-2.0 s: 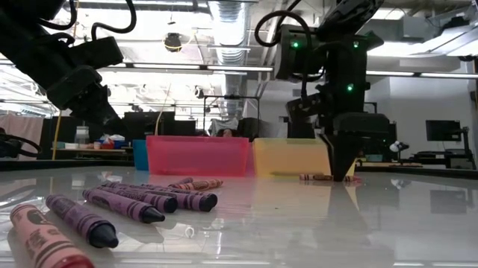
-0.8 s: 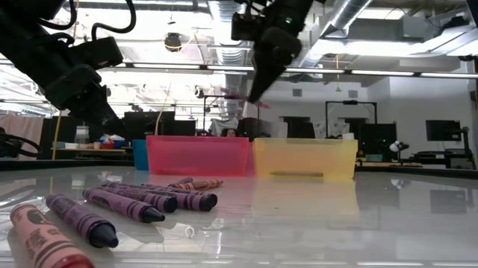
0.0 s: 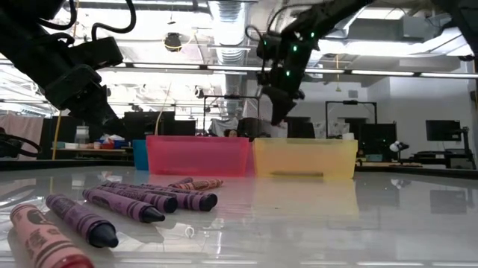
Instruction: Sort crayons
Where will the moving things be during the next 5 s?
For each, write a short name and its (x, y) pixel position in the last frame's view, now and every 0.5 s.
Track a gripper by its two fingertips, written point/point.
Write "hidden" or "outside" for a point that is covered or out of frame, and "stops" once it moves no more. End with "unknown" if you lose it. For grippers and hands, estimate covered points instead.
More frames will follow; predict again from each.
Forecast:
red crayon: (196, 185) (196, 185) (196, 185) (196, 185) (196, 185) (196, 185) (202, 186) (198, 185) (193, 184) (195, 139) (199, 123)
robot's right gripper: (271, 124)/(272, 124) (279, 160)/(279, 160) (279, 162)/(281, 161) (261, 137)/(264, 139) (223, 69)/(217, 79) (197, 91)/(181, 94) (212, 195)/(197, 190) (212, 200)/(202, 197) (208, 198)/(208, 198) (203, 151)/(202, 151) (204, 125)/(204, 125)

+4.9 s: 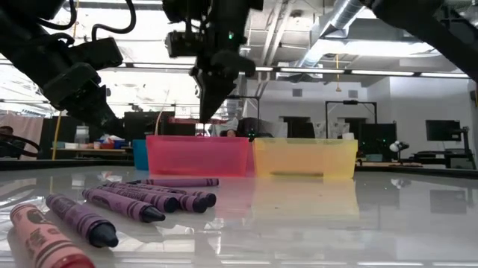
red crayon: (199, 121) (202, 133) hidden hidden hidden hidden hidden hidden hidden hidden hidden
purple crayon: (173, 182) (173, 182) (173, 182) (173, 182) (173, 182) (173, 182) (173, 182) (173, 182) (174, 182) (187, 176) (220, 161)
robot's right gripper: (202, 123)/(202, 123) (207, 132)/(207, 132) (204, 155)/(204, 154) (210, 150)/(211, 149) (211, 116)/(210, 117) (176, 113)/(172, 114) (178, 162)/(174, 160) (178, 171)/(174, 169) (183, 200)/(181, 197) (190, 199)/(190, 199) (215, 174)/(215, 174)

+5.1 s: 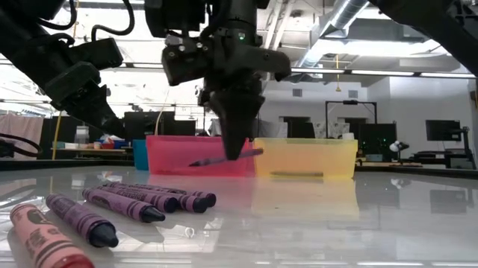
purple crayon: (226, 158) (246, 117) (267, 117) (294, 127) hidden hidden hidden hidden hidden hidden hidden
purple crayon: (142, 190) (142, 190) (142, 190) (142, 190) (142, 190) (142, 190) (142, 190) (142, 190) (142, 190) (142, 190) (132, 190)
robot's right gripper: (224, 169)/(224, 169) (257, 131)/(257, 131) (259, 113)/(259, 113) (301, 130)/(301, 130) (305, 156)/(305, 156) (295, 175)/(295, 174) (289, 147)/(289, 147) (223, 77)/(224, 82) (202, 68)/(201, 75) (206, 179)/(204, 176) (195, 196)/(196, 192)

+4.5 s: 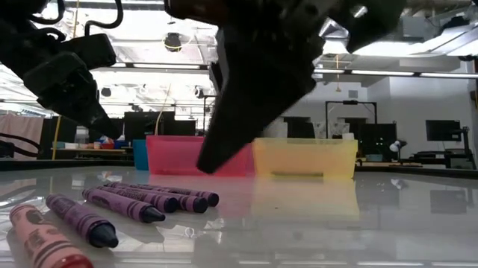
purple crayon: (175, 194) (168, 193) (162, 193) (163, 191) (170, 187) (162, 183) (162, 182) (162, 180) (165, 179) (183, 177) (224, 145)
purple crayon: (142, 190) (132, 190) (122, 190) (118, 191) (122, 191) stops
purple crayon: (161, 198) (153, 199) (146, 199) (144, 199) (149, 199) stops
robot's right gripper: (206, 179)/(204, 176) (195, 196)/(196, 192) (197, 206)/(199, 202) (213, 210)/(214, 207) (230, 206)/(231, 203) (221, 154)/(222, 152) (167, 134)/(171, 133) (162, 182)/(168, 175) (186, 186)/(189, 184) (197, 187)/(198, 187) (227, 160)/(228, 160)

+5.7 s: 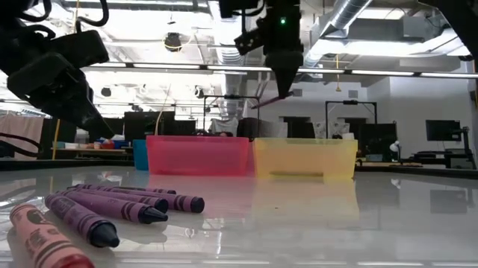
purple crayon: (272, 100) (281, 111) (308, 147) (303, 134) (300, 138) hidden hidden hidden hidden hidden hidden
robot's right gripper: (286, 98)/(286, 98) (291, 108)/(291, 108) (317, 142)/(316, 141) (318, 147)/(318, 147) (310, 130)/(310, 129) (310, 154)/(310, 153) (306, 165)/(307, 164) (298, 156)/(299, 155) (278, 116)/(280, 119) (183, 56)/(188, 63) (156, 166)/(165, 166)

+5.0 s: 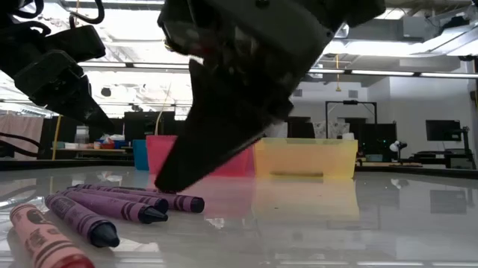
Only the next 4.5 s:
purple crayon: (122, 191) (116, 191) (110, 191) (109, 187) (150, 169) (203, 132) (258, 92) (292, 91) (308, 135) hidden
robot's right gripper: (156, 166)/(165, 166) (154, 180)/(164, 181) (146, 206)/(156, 205) (161, 208)/(164, 207) (170, 180)/(171, 180) (219, 138)/(219, 137) (275, 96)/(275, 96) (307, 70)/(307, 70) (320, 136)/(320, 136) (312, 164)/(312, 164)

